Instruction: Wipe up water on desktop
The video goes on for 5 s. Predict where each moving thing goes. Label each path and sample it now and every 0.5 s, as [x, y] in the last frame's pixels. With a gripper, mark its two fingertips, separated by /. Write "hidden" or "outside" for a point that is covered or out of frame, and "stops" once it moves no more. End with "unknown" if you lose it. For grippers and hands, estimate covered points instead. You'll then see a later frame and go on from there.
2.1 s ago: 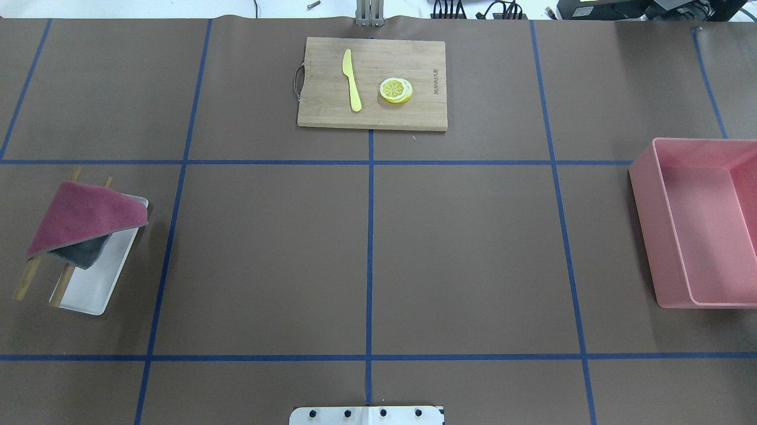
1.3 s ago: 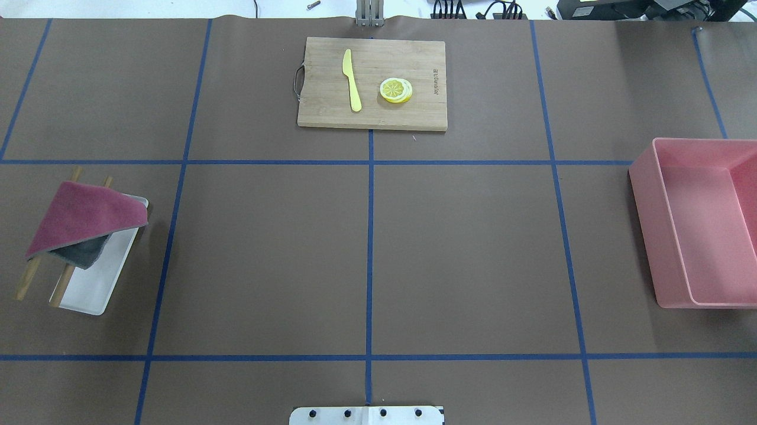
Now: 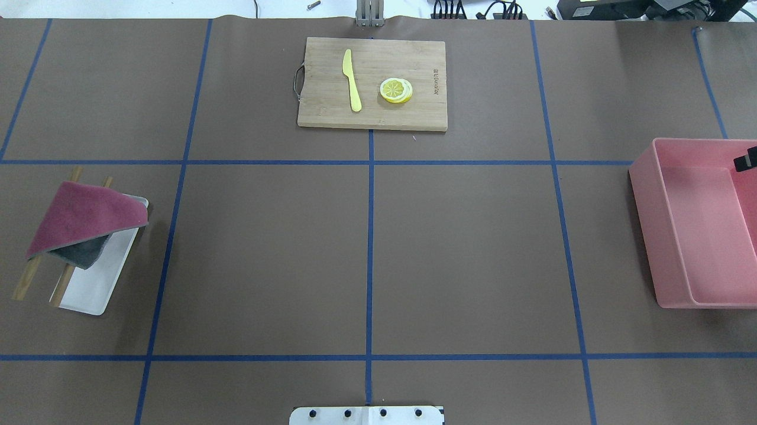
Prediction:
pink and grey cloth: [84, 222] [84, 222] [83, 221] [82, 219] [93, 202] [136, 158] [217, 137] [305, 153] [343, 178] [363, 186] [396, 175]
robot's left gripper: outside [19, 184]/[54, 195] [46, 194]/[64, 200] [60, 196]/[61, 196] [63, 187]/[64, 187] [115, 132]/[116, 131] [203, 100]/[204, 99] [296, 123]/[297, 122] [348, 152]/[349, 151] [347, 164]/[354, 155] [268, 153]/[305, 121]
robot's right gripper: [731, 163]/outside [721, 164]/outside [722, 163]/outside [723, 162]/outside [714, 159]/outside [627, 146]/[666, 130] [445, 164]/[488, 145] [358, 197]/[403, 174] [340, 199]/[380, 179] [357, 186]/[366, 181] [380, 175]/[383, 173]

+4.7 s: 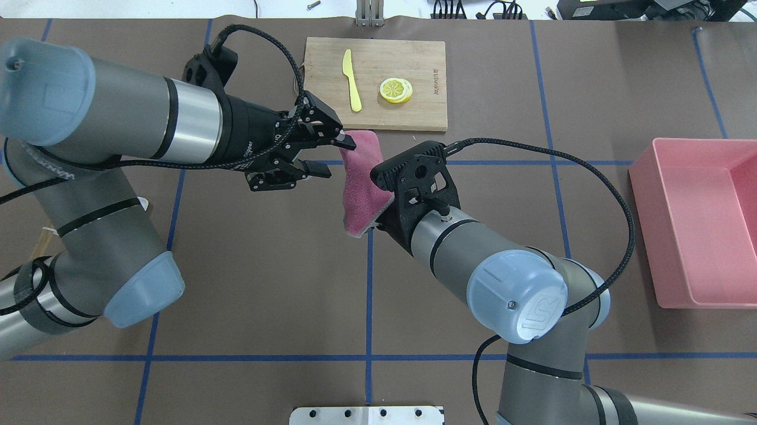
pink and grey cloth: [365, 183] [411, 170] [467, 167] [508, 182] [484, 195] [423, 203] [453, 210] [511, 216] [466, 212] [417, 189] [530, 168]
robot's left gripper: [333, 165]/[348, 148] [230, 140]/[268, 112] [64, 107]/[101, 101] outside outside outside stops
robot's right gripper: [362, 181]/[365, 179] [400, 171]/[403, 170] [472, 170]/[475, 169] [527, 205]/[530, 204] [515, 225]/[518, 224] [424, 227]/[426, 227] [435, 230]/[437, 230] [527, 235]/[529, 234] [465, 233]/[467, 233] [407, 211]/[410, 211] [531, 192]/[534, 192]

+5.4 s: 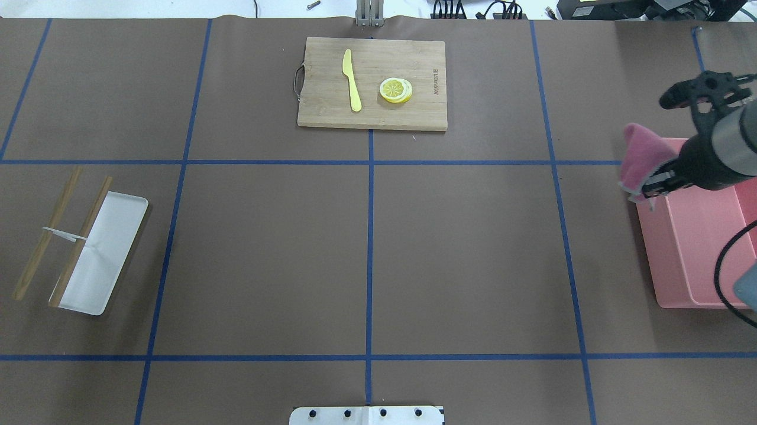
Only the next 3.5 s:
pink and grey cloth: [647, 162] [684, 206] [710, 236] stops
robot's right gripper: [642, 191]/[646, 190] outside outside outside outside outside outside outside

